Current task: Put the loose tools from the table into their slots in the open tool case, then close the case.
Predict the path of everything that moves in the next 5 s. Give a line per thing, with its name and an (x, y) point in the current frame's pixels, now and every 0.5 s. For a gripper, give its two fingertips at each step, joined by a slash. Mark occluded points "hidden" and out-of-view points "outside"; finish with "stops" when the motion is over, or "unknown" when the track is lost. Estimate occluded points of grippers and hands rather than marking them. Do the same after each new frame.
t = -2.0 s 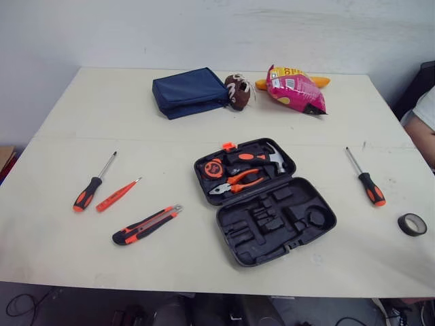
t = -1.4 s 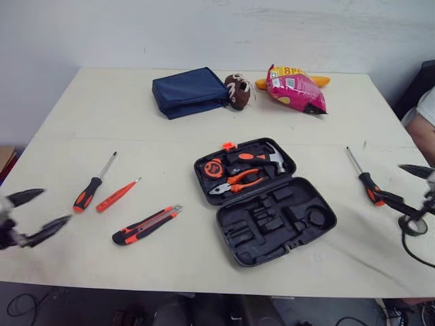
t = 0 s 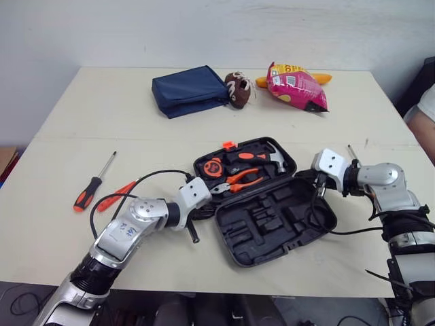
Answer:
black tool case: (261, 200) (261, 207) (254, 211) (254, 211) (252, 212) (251, 212) (252, 212) (254, 212) (257, 212) stops
black and orange screwdriver: (94, 183) (98, 181) (98, 181) (97, 182) (93, 184) (91, 185) (93, 183) (95, 182) (108, 175) (163, 156) (192, 176)
black and orange screwdriver: (368, 177) (373, 178) (373, 178) (372, 178) (369, 177) (368, 177) (370, 177) (373, 178) (377, 181) stops
left gripper: (215, 209)/(216, 212) (212, 201)/(212, 205) (205, 200)/(205, 204) (75, 193)/(97, 209) outside outside outside (90, 190)/(100, 192) (102, 185)/(106, 190) (144, 163)/(146, 175) (173, 179)/(174, 189)
right gripper: (294, 174)/(293, 177) (298, 193)/(298, 197) (295, 201)/(294, 205) outside outside outside outside (300, 161)/(288, 201) (302, 167)/(291, 207) (309, 178)/(301, 217) (307, 181)/(299, 220)

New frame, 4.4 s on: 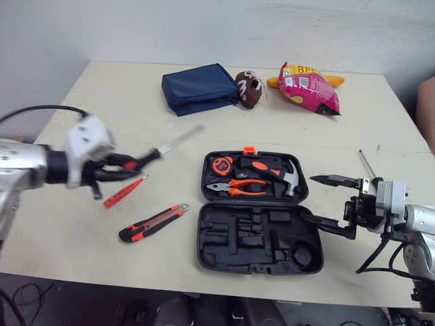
black and orange screwdriver: (158, 152) (187, 172) (216, 192) (245, 211) (245, 208) (247, 209) (248, 209) (250, 210) (251, 210) (247, 209) (251, 211)
left gripper: (138, 160)/(141, 173) (167, 176)/(169, 187) (197, 192)/(197, 201) (226, 207)/(225, 215) (229, 203)/(228, 218) (239, 204)/(240, 209) (245, 205)/(245, 210) (251, 206)/(250, 211) (252, 206)/(251, 211) (247, 183)/(247, 187) (109, 162)/(129, 190)
right gripper: (309, 178)/(301, 216) (308, 181)/(300, 219) (306, 183)/(298, 223) (304, 186)/(296, 226) (299, 187)/(294, 228) (307, 189)/(300, 228) (307, 188)/(299, 227) (307, 188)/(298, 227) (311, 190)/(301, 229) (322, 189)/(309, 225) (432, 212)/(400, 236)

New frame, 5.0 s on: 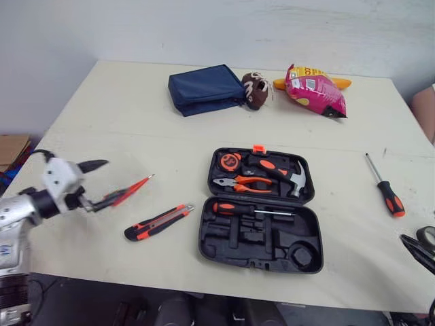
black tool case: (261, 211) (258, 211) (256, 211) (254, 210) (252, 210) (251, 209) (251, 209) (252, 210) (254, 210) stops
black and orange screwdriver: (251, 211) (248, 211) (246, 211) (244, 210) (242, 210) (241, 210) (241, 210) (243, 210) stops
black and orange screwdriver: (386, 187) (383, 184) (379, 182) (371, 176) (355, 166) (340, 156) (321, 159) (299, 185) (276, 210) (267, 220) (268, 221)
orange voltage tester pen: (131, 191) (128, 192) (125, 194) (123, 195) hidden hidden hidden hidden hidden hidden hidden
black and orange utility knife: (159, 223) (156, 224) (153, 226) (151, 227) (150, 227) (148, 228) (148, 228) (150, 228) stops
left gripper: (109, 162)/(129, 190) (130, 158)/(148, 188) (151, 155)/(167, 186) (168, 156)/(180, 190) (177, 164)/(186, 202) (186, 172)/(192, 213) (190, 178)/(193, 222) (185, 182)/(188, 226) (179, 186)/(182, 231) (176, 188)/(179, 232) (174, 187)/(177, 231)
right gripper: (432, 212)/(400, 236) (414, 203)/(384, 222) (396, 195)/(368, 209) (380, 186)/(356, 197) (367, 176)/(349, 187) (354, 167)/(343, 178) (338, 169)/(331, 180) (317, 189)/(311, 200) (295, 208)/(292, 221) (279, 213)/(278, 228) (266, 208)/(269, 227)

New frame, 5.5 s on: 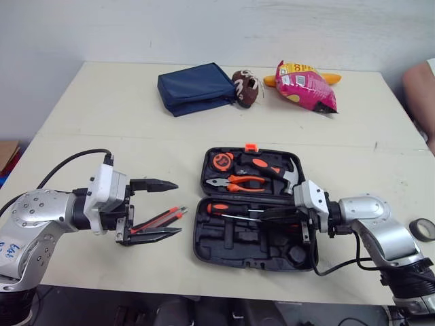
orange voltage tester pen: hidden hidden (124, 194) (122, 196) (118, 197) (122, 196) (123, 195) (127, 194) (170, 194) (217, 212) (229, 224)
left gripper: (179, 186)/(182, 230) (177, 186)/(181, 229) (148, 174)/(158, 210) (11, 197)/(39, 215) (17, 195)/(45, 215) (86, 187)/(105, 207) (108, 194)/(122, 209) (120, 198)/(128, 206) (159, 194)/(163, 202) (203, 207)/(203, 217) (214, 219)/(214, 227)
right gripper: (259, 215)/(260, 219) (258, 217)/(259, 221) (275, 198)/(275, 203) (427, 199)/(402, 225) (418, 202)/(394, 228) (342, 170)/(326, 206) (323, 178)/(310, 215) (314, 176)/(300, 214) (314, 177)/(300, 213) (315, 186)/(302, 222) (315, 193)/(303, 229)

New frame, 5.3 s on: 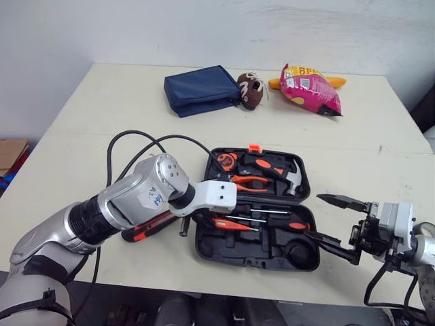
left gripper: (214, 219)/(213, 228) (220, 221)/(220, 230) (219, 220)/(218, 229) (220, 216)/(217, 240) (233, 214)/(232, 223) (237, 219)/(237, 223) (238, 225)/(237, 230) (239, 230)/(238, 234) (184, 201)/(191, 216) (83, 184)/(106, 206) (33, 194)/(64, 213)
right gripper: (316, 196)/(304, 232) (319, 199)/(307, 235) (319, 202)/(307, 237) (316, 198)/(304, 234) (312, 196)/(300, 231) (312, 196)/(299, 231) (312, 196)/(300, 231) (314, 197)/(302, 232) (375, 204)/(360, 232) (434, 211)/(415, 231) outside

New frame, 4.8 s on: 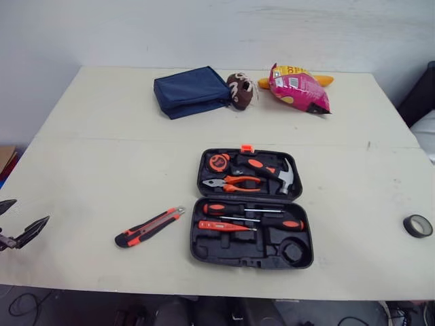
black tool case: (251, 209) (251, 209) (252, 210) (256, 210) (257, 211) stops
black and orange screwdriver: (241, 210) (241, 210) (242, 210) (245, 210) (248, 210) stops
black and orange utility knife: (150, 227) (149, 228) (150, 227) (154, 225) (157, 189) (197, 208) (242, 240) (243, 246) (243, 249) stops
left gripper: (17, 200)/(50, 217) (58, 185)/(86, 206) (123, 208)/(141, 232) (141, 219)/(158, 236) (152, 186)/(163, 201) (189, 203)/(195, 218) (230, 234)/(233, 249) (234, 237)/(237, 255) (240, 229)/(243, 259) (258, 232)/(256, 249) (250, 251)/(249, 255)
right gripper: outside (434, 204)/(406, 227) (331, 195)/(320, 234) (313, 195)/(305, 238) (311, 192)/(301, 233) (313, 195)/(303, 236) (314, 199)/(304, 242) (313, 198)/(304, 239) (318, 205)/(309, 245) (324, 215)/(314, 255) (324, 217)/(314, 255)

